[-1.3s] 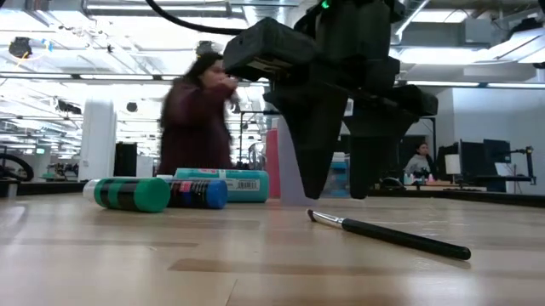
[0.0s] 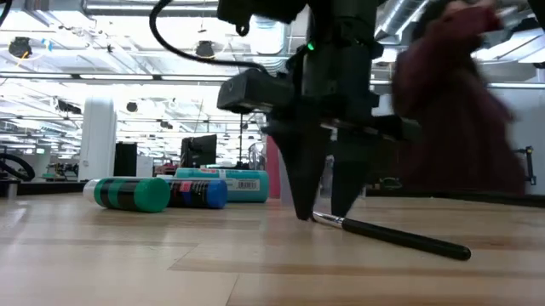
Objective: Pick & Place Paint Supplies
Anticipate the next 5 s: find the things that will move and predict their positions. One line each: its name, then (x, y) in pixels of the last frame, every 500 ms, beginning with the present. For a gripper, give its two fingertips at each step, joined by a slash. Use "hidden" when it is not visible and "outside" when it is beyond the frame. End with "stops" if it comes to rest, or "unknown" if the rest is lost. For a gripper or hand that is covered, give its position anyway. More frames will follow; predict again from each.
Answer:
black paintbrush: (387, 235) (359, 206) (331, 177) (291, 129) (231, 35) (271, 66) (293, 100) (306, 125) (308, 130) hidden hidden
robot's right gripper: (304, 219)/(335, 219) (328, 231)/(343, 230) (338, 231)/(338, 231) (211, 104)/(211, 104) (229, 17)/(229, 17) (264, 36)/(264, 36) (292, 76)/(292, 76) (300, 96)/(300, 96) (298, 95)/(305, 98) (298, 97)/(311, 104) (281, 65)/(294, 76)

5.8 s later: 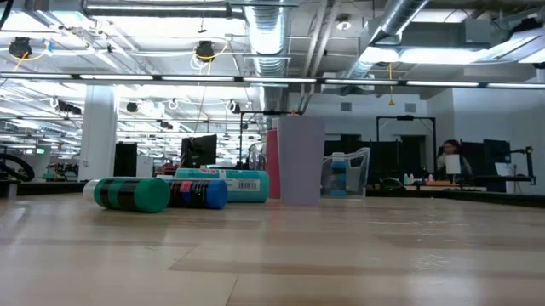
teal paint bottle: (215, 185) (215, 185) (215, 185) (215, 185) (215, 185) (215, 185) (215, 185) (218, 185) (218, 185) (215, 151) (213, 105)
robot's left gripper: outside outside outside (187, 36)/(188, 31) (197, 89)/(204, 80) (170, 134)/(180, 126) (196, 143)/(203, 137) (200, 183)/(206, 182) (205, 196)/(211, 199) (202, 191)/(209, 188) (198, 126)/(201, 103)
robot's right gripper: outside outside outside outside outside (299, 13)/(302, 25) (292, 0)/(294, 15) (295, 3)/(297, 17) (298, 6)/(300, 20) (300, 8)/(302, 22) outside/(298, 0)

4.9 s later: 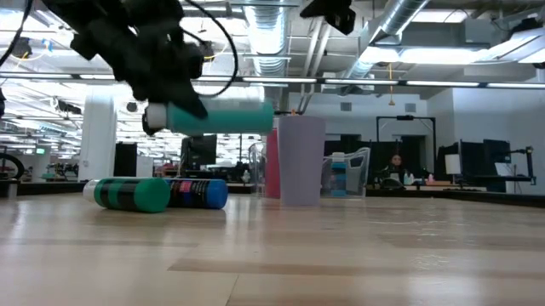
teal paint bottle: (212, 116) (217, 58) (226, 48) (221, 58) (226, 46) (232, 35) (232, 31) (234, 3) hidden hidden hidden
robot's left gripper: (201, 139)/(206, 122) (207, 81)/(208, 50) (215, 69)/(215, 34) (208, 82)/(208, 46) (215, 73)/(215, 36) (223, 61)/(222, 24) (224, 58)/(222, 19) (229, 25)/outside outside outside outside
robot's right gripper: outside/(300, 15) outside/(281, 7) outside/(252, 19) outside/(257, 26) (273, 8)/(270, 53) (276, 18)/(273, 65) (274, 27)/(273, 58) (269, 0)/(268, 30) outside outside outside

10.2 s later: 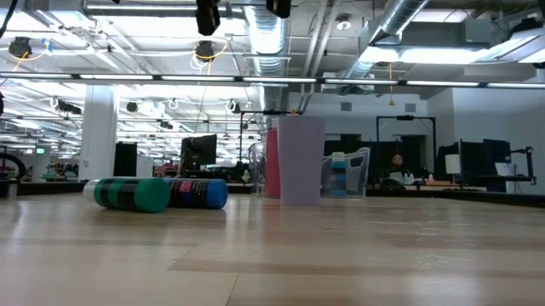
teal paint bottle: hidden hidden (263, 1) (263, 1) (263, 2) (264, 2) (261, 9) (283, 20) (310, 29) (334, 43) (332, 85)
robot's left gripper: outside outside outside outside outside outside (265, 6)/outside (263, 31)/outside (262, 33)/outside (261, 37)/outside (261, 38)/outside
robot's right gripper: outside outside outside outside outside outside outside outside/(259, 11) (305, 5)/(308, 12) (332, 7)/(336, 12) (329, 58)/(334, 61)

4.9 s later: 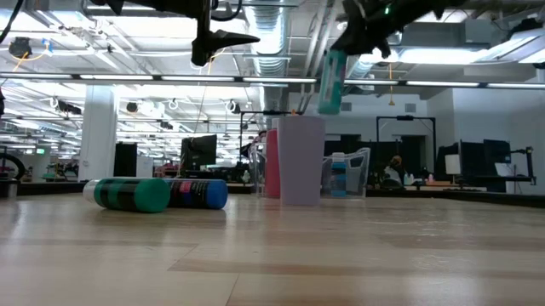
teal paint bottle: (333, 78) (329, 104) (322, 131) (318, 156) (321, 166) (325, 171) stops
robot's left gripper: (261, 38)/outside (261, 38)/outside (260, 35)/outside (259, 36)/outside (258, 39)/outside (257, 42)/outside (256, 42)/outside (256, 43)/outside (256, 43)/outside (249, 54)/outside (180, 68)/outside
robot's right gripper: (330, 47)/(335, 51) (331, 79)/(336, 82) (312, 102)/(318, 105) (305, 122)/(311, 124) (307, 129)/(312, 131) (303, 132)/(309, 134) (300, 132)/(315, 135) (293, 118)/(309, 122) (299, 72)/(314, 79) (301, 19)/(310, 41) outside

